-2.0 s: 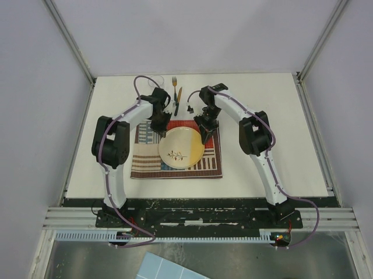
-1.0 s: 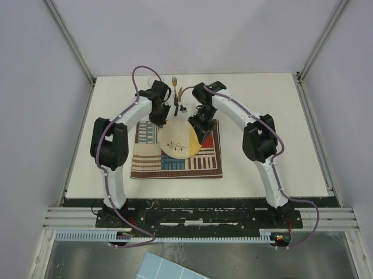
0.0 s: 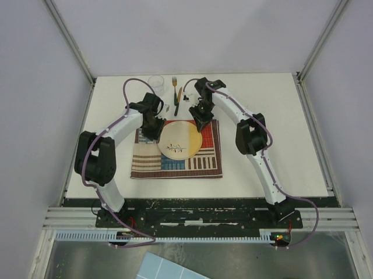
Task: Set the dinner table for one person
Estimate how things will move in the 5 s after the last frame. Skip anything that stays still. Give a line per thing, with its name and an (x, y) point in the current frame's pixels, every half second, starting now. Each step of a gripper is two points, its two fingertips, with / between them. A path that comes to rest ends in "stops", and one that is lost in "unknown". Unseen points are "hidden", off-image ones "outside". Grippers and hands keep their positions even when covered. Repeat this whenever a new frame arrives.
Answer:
cream and yellow plate: (180, 140) (180, 140) (181, 142) (182, 146) (183, 150) (183, 154) (181, 161) stops
patchwork striped placemat: (177, 149) (177, 149) (177, 151) (178, 155) stops
robot's right gripper: (198, 131)/(200, 130) (198, 131)/(200, 130) (199, 133)/(199, 133) (203, 140)/(203, 140) (203, 139)/(203, 139) (203, 145)/(203, 145) (200, 149)/(201, 148) (210, 134)/(210, 134) (211, 139)/(211, 139) (212, 139)/(212, 139) (214, 133)/(214, 133)

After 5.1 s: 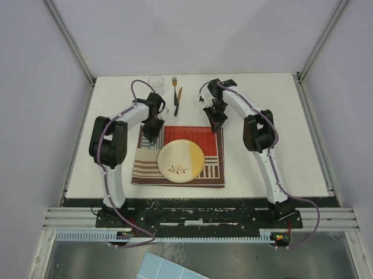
cream and yellow plate: (181, 161) (181, 161) (181, 161) (181, 161) (181, 160) (181, 160) (181, 160) (181, 159) (181, 158) (182, 157) (183, 152)
patchwork striped placemat: (179, 157) (179, 157) (179, 157) (179, 157) (179, 157) (179, 157) (179, 157) (179, 156) (179, 154) (180, 153) (182, 148)
robot's left gripper: (153, 142)/(155, 142) (154, 139)/(156, 140) (155, 135)/(158, 136) (149, 126)/(153, 127) (141, 132)/(146, 133) (137, 132)/(142, 133) (138, 131)/(143, 132) (141, 132)/(144, 132) (142, 132)/(142, 132) (143, 128)/(143, 128) (144, 126)/(144, 126)
robot's right gripper: (214, 132)/(214, 132) (215, 132)/(215, 132) (214, 130)/(216, 130) (220, 124)/(226, 122) (218, 126)/(223, 124) (216, 129)/(221, 128) (216, 130)/(221, 129) (217, 130)/(220, 129) (219, 131)/(219, 131) (220, 126)/(220, 126) (219, 121)/(219, 121)

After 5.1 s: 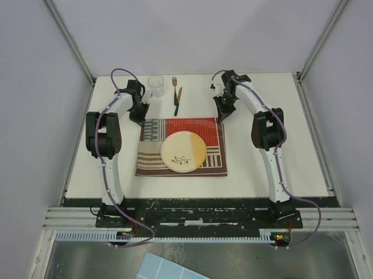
robot's left gripper: (144, 125)/(144, 125) (139, 117)/(143, 118) (150, 127)/(154, 129) (161, 134)/(165, 135) (161, 139)/(164, 140) (162, 137)/(165, 138) (163, 141)/(167, 142) (164, 143)/(167, 144) (166, 143)/(166, 143) (167, 142)/(167, 142) (167, 135)/(167, 135)
robot's right gripper: (219, 121)/(219, 121) (218, 118)/(224, 116) (211, 129)/(216, 128) (202, 141)/(206, 141) (202, 143)/(206, 143) (202, 144)/(206, 143) (202, 144)/(206, 144) (203, 145)/(205, 145) stops

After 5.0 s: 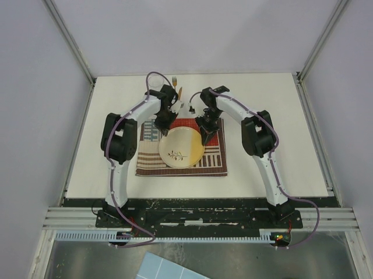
robot's left gripper: (167, 135)/(167, 135) (170, 125)/(170, 125) (165, 127)/(168, 128) (160, 121)/(164, 123) (158, 136)/(162, 137) (158, 138)/(163, 140) (160, 139)/(164, 140) (161, 138)/(165, 139) stops
robot's right gripper: (203, 145)/(203, 145) (195, 150)/(195, 150) (194, 143)/(196, 142) (205, 130)/(207, 129) (203, 131)/(205, 130) (201, 133)/(205, 132) (198, 134)/(202, 132) (198, 134)/(202, 133) (200, 134)/(202, 133) (202, 136)/(202, 136) (202, 138)/(202, 138)

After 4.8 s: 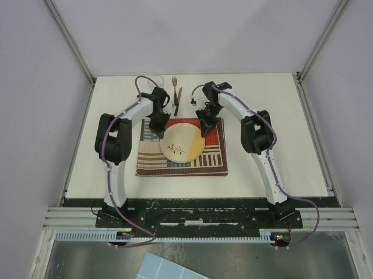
cream and yellow plate: (182, 142) (182, 143) (182, 144) (181, 145) (181, 145) (181, 145) (181, 145) (181, 145) (181, 145) (181, 145) (177, 151)
robot's left gripper: (163, 138)/(163, 138) (163, 137)/(163, 137) (166, 132)/(166, 132) (159, 124)/(166, 126) (151, 131)/(162, 135) (156, 140)/(166, 143) (159, 142)/(167, 144) (160, 143)/(167, 145) (161, 143)/(165, 144) (161, 142)/(163, 143) (162, 136)/(163, 137)
robot's right gripper: (202, 137)/(202, 137) (201, 140)/(201, 140) (193, 152)/(193, 152) (191, 140)/(194, 139) (201, 136)/(204, 134) (203, 138)/(206, 136) (201, 137)/(204, 136) (199, 140)/(203, 139) (201, 140)/(202, 140) (201, 140)/(201, 140) (199, 144)/(199, 144)

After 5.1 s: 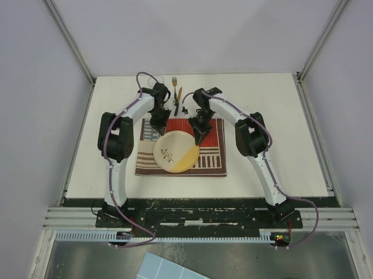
cream and yellow plate: (177, 152) (174, 161) (178, 150) (180, 146) (183, 142) (185, 139) stops
robot's left gripper: (163, 135)/(164, 135) (165, 131)/(165, 131) (155, 138)/(155, 138) (156, 139)/(156, 139) (156, 139)/(157, 139) (158, 139)/(161, 139) (159, 137)/(164, 137) (163, 137)/(168, 138) stops
robot's right gripper: (197, 145)/(197, 145) (193, 148)/(193, 148) (196, 137)/(196, 137) (199, 132)/(199, 132) (204, 129)/(204, 129) (200, 129)/(204, 128) (204, 126)/(208, 125) (204, 125)/(208, 125) (203, 129)/(207, 128) (202, 132)/(206, 131) (204, 133)/(204, 133)

